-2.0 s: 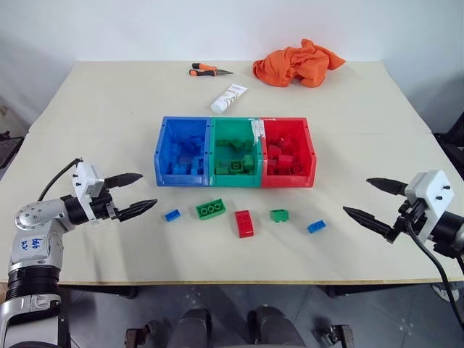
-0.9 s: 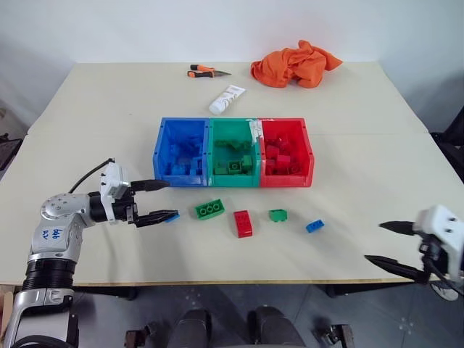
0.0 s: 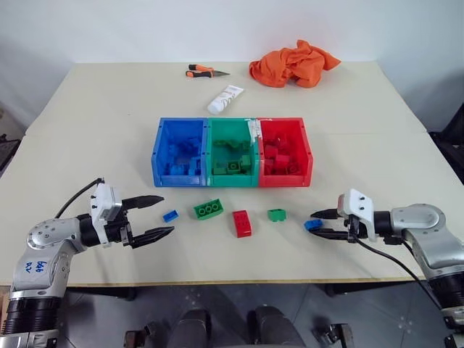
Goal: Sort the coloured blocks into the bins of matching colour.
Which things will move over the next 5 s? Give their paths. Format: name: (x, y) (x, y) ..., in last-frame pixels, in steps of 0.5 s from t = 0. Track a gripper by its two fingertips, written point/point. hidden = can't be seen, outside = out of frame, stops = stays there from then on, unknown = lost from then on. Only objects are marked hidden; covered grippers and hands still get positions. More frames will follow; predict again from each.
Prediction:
small blue block: (313, 225) (297, 175) (207, 130) (167, 160) (173, 157) (179, 156) stops
small green block: (276, 215) (275, 215) (270, 215) (266, 213) (273, 215) (276, 215) (276, 215) (274, 182) (242, 139) (220, 157) (222, 156)
red block: (241, 223) (241, 223) (236, 224) (232, 224) (238, 224) (241, 223) stops
long green block: (208, 210) (207, 210) (202, 211) (196, 212) (204, 211) (208, 210) stops
left gripper: (164, 199)/(175, 228) (163, 191)/(174, 220) (165, 186)/(178, 214) (165, 183)/(179, 211) (171, 183)/(183, 212) (168, 191)/(178, 218) (169, 189)/(180, 217) (169, 191)/(180, 218) (169, 188)/(179, 217) (170, 193)/(176, 223) (171, 199)/(175, 231)
right gripper: (310, 215)/(308, 231) (297, 171)/(289, 181) (209, 125)/(202, 135) (184, 123)/(165, 150) (238, 146)/(228, 178) (313, 214)/(307, 247) (276, 202)/(270, 228) (274, 176)/(266, 189) (258, 140)/(246, 161) (268, 172)/(259, 207) (294, 207)/(286, 239)

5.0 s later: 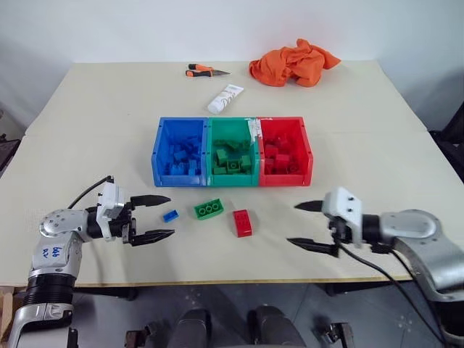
small blue block: (181, 155) (182, 154) (182, 154) (182, 155) (180, 155) (181, 155) (186, 154) (186, 154) (188, 154) stops
small green block: (222, 156) (223, 156) (223, 156) (223, 156) (222, 156) (223, 156) (227, 156) (227, 156) (230, 156) stops
red block: (242, 223) (244, 223) (243, 218) (285, 159) (291, 150) (292, 150) (297, 151) (297, 151) (299, 152) stops
long green block: (209, 210) (210, 210) (210, 210) (209, 210) (209, 210) (210, 209) (213, 209) (214, 202) (218, 204) (235, 189) (248, 163)
left gripper: (171, 199)/(175, 231) (174, 204)/(179, 238) (173, 205)/(179, 238) (175, 196)/(181, 228) (175, 195)/(181, 225) (167, 201)/(177, 229) (188, 194)/(205, 219) (212, 197)/(233, 225) (215, 202)/(232, 226) (228, 190)/(243, 203) (231, 171)/(244, 181)
right gripper: (294, 207)/(286, 239) (240, 207)/(238, 239) (243, 204)/(240, 232) (297, 145)/(281, 171) (311, 142)/(294, 169) (325, 203)/(319, 236) (324, 197)/(319, 230) (319, 200)/(313, 233) (320, 196)/(312, 228) stops

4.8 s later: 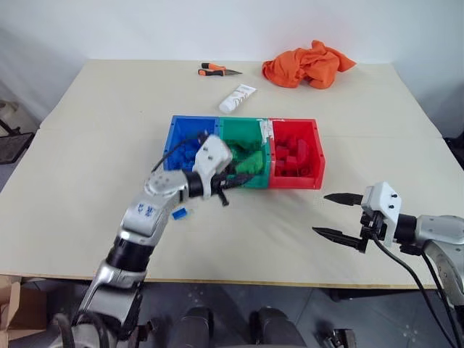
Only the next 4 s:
long green block: (249, 164) (245, 162) (241, 161) (240, 160) (240, 160) (241, 160) (240, 160) (238, 160) (236, 160)
small blue block: (179, 214) hidden hidden (177, 214) (176, 214) (182, 201) (186, 159) (185, 143) (183, 147)
left gripper: (241, 167)/(254, 175) (217, 176)/(229, 191) (192, 184)/(203, 206) (169, 194)/(178, 220) (171, 201)/(179, 227) (187, 195)/(192, 209) (190, 154)/(198, 163) (189, 130)/(203, 151) (175, 144)/(189, 172)
right gripper: (323, 197)/(312, 228) (323, 195)/(311, 226) (323, 194)/(311, 225) (317, 192)/(306, 223) (313, 193)/(304, 224) (318, 193)/(309, 226) (324, 187)/(313, 220) (330, 181)/(316, 214) (343, 180)/(329, 212)

